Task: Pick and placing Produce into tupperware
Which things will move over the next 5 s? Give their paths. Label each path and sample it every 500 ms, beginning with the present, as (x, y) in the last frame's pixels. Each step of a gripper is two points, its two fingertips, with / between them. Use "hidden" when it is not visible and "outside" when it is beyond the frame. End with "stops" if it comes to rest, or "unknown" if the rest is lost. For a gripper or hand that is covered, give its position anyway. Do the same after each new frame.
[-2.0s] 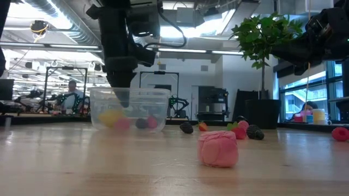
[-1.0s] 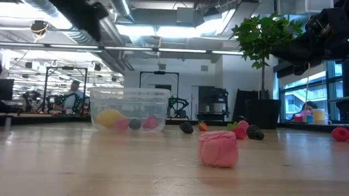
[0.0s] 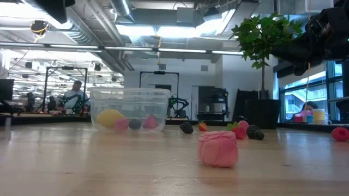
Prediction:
robot's left gripper: (64, 22)/outside (2, 9)/outside outside outside outside outside outside outside outside outside outside

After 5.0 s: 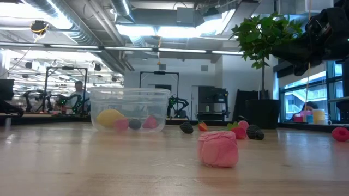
yellow lemon: hidden hidden hidden hidden hidden (67, 53) (96, 60) (127, 72) (135, 87) (134, 105) (134, 104)
robot's left gripper: outside outside outside outside outside (29, 82)/(2, 81) (111, 62)/(111, 66) (137, 75)/(141, 74) (141, 92)/(145, 92) (138, 109)/(142, 111) (138, 109)/(142, 111)

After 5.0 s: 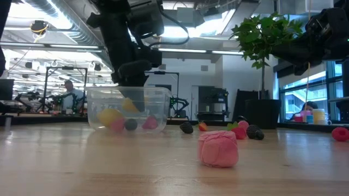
yellow lemon: (134, 104) (135, 103) (135, 103) (139, 103) (139, 116) (139, 118) (142, 119) stops
robot's left gripper: (138, 109)/(142, 111) (139, 108)/(143, 110) (139, 108)/(143, 110) (142, 107)/(146, 109) (142, 107)/(147, 109) (142, 107)/(147, 109) (142, 107)/(148, 109) (148, 104)/(155, 106) (155, 81)/(160, 79) (169, 65)/(171, 68) (166, 71)/(171, 68)

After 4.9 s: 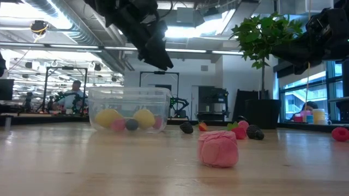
clear plastic tupperware: (129, 109) (129, 109) (130, 106) (129, 103) (129, 102) (129, 102) (129, 102) (127, 104) (125, 107) stops
pink raspberry: (118, 125) (118, 125) (119, 120) (121, 117) (123, 117) (123, 117) (123, 117) (123, 119) (122, 122) stops
dark blackberry: (132, 125) (132, 125) (132, 120) (141, 118) (146, 118) (146, 118) (146, 118) (146, 120) (145, 123) stops
robot's left gripper: (167, 69)/(172, 67) (163, 85)/(167, 84) (159, 108)/(162, 109) (156, 116)/(159, 119) (156, 116)/(159, 119) (156, 116)/(159, 119) (157, 116)/(160, 119) (158, 113)/(160, 116) (159, 110)/(161, 112) (162, 101)/(160, 105) (164, 100)/(157, 107)

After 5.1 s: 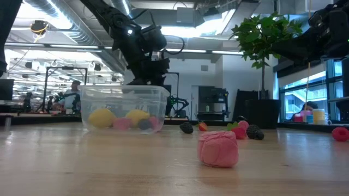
robot's left gripper: (165, 100)/(156, 107) (162, 101)/(154, 107) (162, 101)/(154, 107) (161, 109)/(153, 114) (161, 112)/(153, 117) (160, 120)/(152, 124) (159, 123)/(153, 127) stops

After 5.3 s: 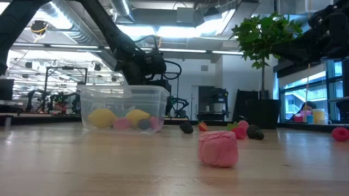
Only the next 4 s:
small dark red berry: hidden hidden hidden (160, 77) (150, 75) (135, 72) (130, 84) (128, 98) (129, 103)
robot's left gripper: (159, 125)/(155, 127) (158, 126)/(156, 127) (158, 123)/(156, 125) (163, 91)/(162, 93) (164, 69)/(162, 70) (139, 76)/(135, 74) (136, 87)/(132, 87) (129, 107)/(124, 108) (132, 107)/(127, 107)

